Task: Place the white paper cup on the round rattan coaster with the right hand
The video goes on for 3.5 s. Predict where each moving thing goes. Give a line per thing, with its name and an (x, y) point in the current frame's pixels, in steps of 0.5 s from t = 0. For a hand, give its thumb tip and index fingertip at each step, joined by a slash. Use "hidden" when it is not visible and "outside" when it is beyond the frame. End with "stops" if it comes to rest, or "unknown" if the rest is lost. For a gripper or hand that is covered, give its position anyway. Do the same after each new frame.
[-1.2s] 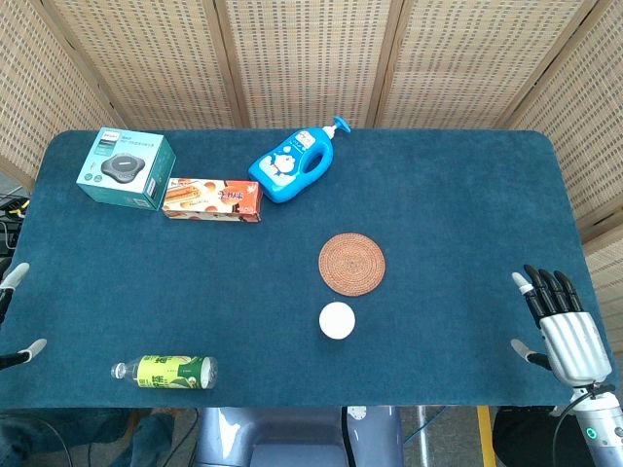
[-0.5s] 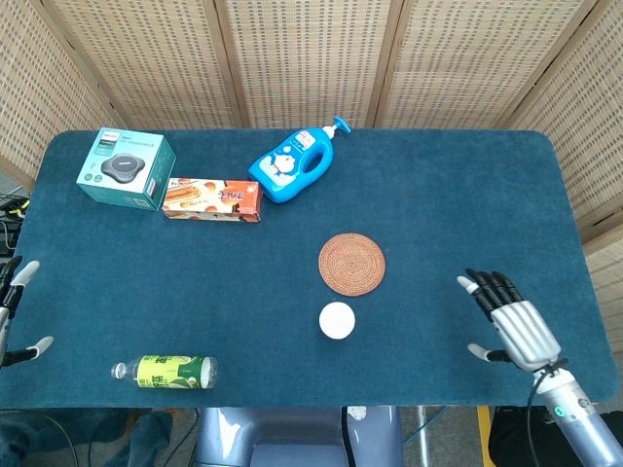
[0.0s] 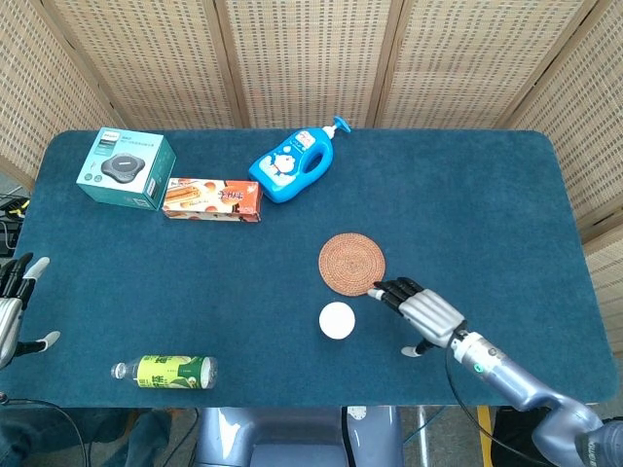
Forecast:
white paper cup: (337, 320) (337, 320) (339, 326) (357, 283) (362, 266) (357, 255) (353, 252) (353, 252)
right robot hand: (403, 351)/(369, 292) (359, 347)/(321, 297) (344, 341)/(328, 316) (357, 298)/(350, 270) (360, 279)/(357, 254) (356, 275)/(352, 230) (370, 277)/(362, 215) (397, 277)/(386, 210)

